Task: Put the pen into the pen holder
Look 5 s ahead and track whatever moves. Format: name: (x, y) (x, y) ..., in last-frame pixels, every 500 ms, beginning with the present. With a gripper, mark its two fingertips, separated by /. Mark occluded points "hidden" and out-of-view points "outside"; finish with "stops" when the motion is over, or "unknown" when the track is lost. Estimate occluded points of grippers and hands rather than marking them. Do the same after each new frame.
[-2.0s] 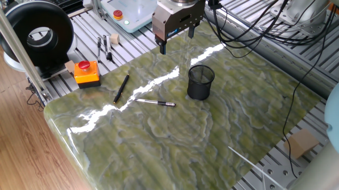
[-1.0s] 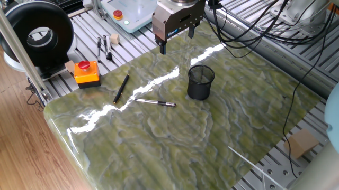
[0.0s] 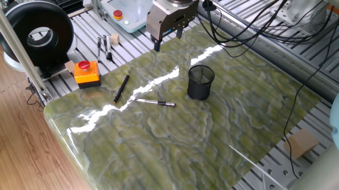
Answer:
gripper: (167, 43)/(168, 42) (166, 45)/(167, 44) (165, 47)/(167, 46) (165, 49)/(166, 48) (165, 51)/(166, 50) (165, 51)/(167, 50) (168, 51)/(169, 50) (173, 52)/(174, 51) (174, 53)/(175, 51) (176, 53)/(177, 52) (172, 54)/(173, 52)

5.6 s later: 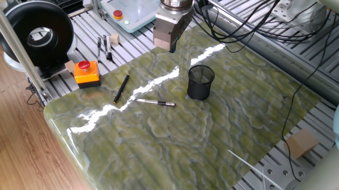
gripper: (171, 51)/(172, 49) (166, 49)/(167, 47) (160, 49)/(161, 48) (163, 51)/(164, 49) (163, 51)/(165, 50) (141, 54)/(143, 53) (128, 82)/(129, 81) (142, 92)/(143, 91) (143, 91)/(144, 89) (140, 95)/(141, 90) (139, 100)/(142, 90)

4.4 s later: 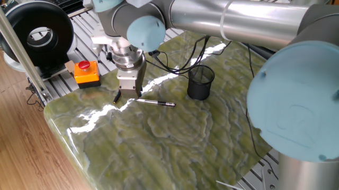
gripper: (139, 95)/(141, 90) (139, 99)/(142, 90) (141, 98)/(142, 93) (141, 99)/(142, 94) (140, 100)/(142, 95) (144, 99)/(145, 97) (149, 99)/(149, 97) (152, 99)/(154, 94) (159, 101)/(161, 92) (163, 103)/(166, 93) (160, 101)/(164, 92)

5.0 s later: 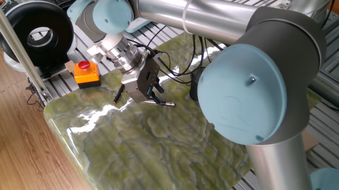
gripper: (161, 101)/(164, 92) (157, 101)/(161, 92) (154, 100)/(156, 96) (151, 103)/(153, 98) stops

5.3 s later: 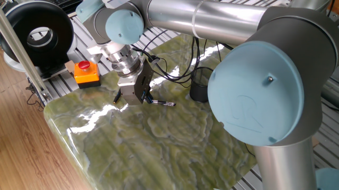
clear pen with black grip: (156, 101) (155, 102) (154, 101) (152, 97) (150, 90) (153, 77) (156, 62) (160, 54) (159, 50) (155, 50) (155, 45)
gripper: (151, 101)/(151, 100) (151, 101)/(151, 99) (149, 100)/(150, 99) (146, 95)/(147, 93) (141, 86)/(142, 84) (145, 73)/(146, 72) (147, 57)/(149, 55) (151, 44)/(152, 42) (156, 42)/(157, 41) (147, 42)/(148, 41) (147, 38)/(149, 37)

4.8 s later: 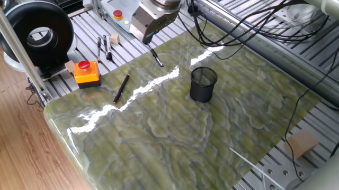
clear pen with black grip: (152, 51) (160, 35) (179, 29) (190, 36) (196, 39) (198, 38) (201, 38) (203, 37) (203, 39) (205, 39) (208, 39)
gripper: (145, 41)/(147, 40) (157, 25)/(158, 24) (175, 21)/(176, 20) (186, 29)/(187, 29) (191, 32)/(192, 31) (189, 34)/(190, 34) (198, 30)/(199, 30) (200, 29)/(201, 29) (199, 28)/(200, 28) (201, 35)/(203, 35) (204, 31)/(206, 31)

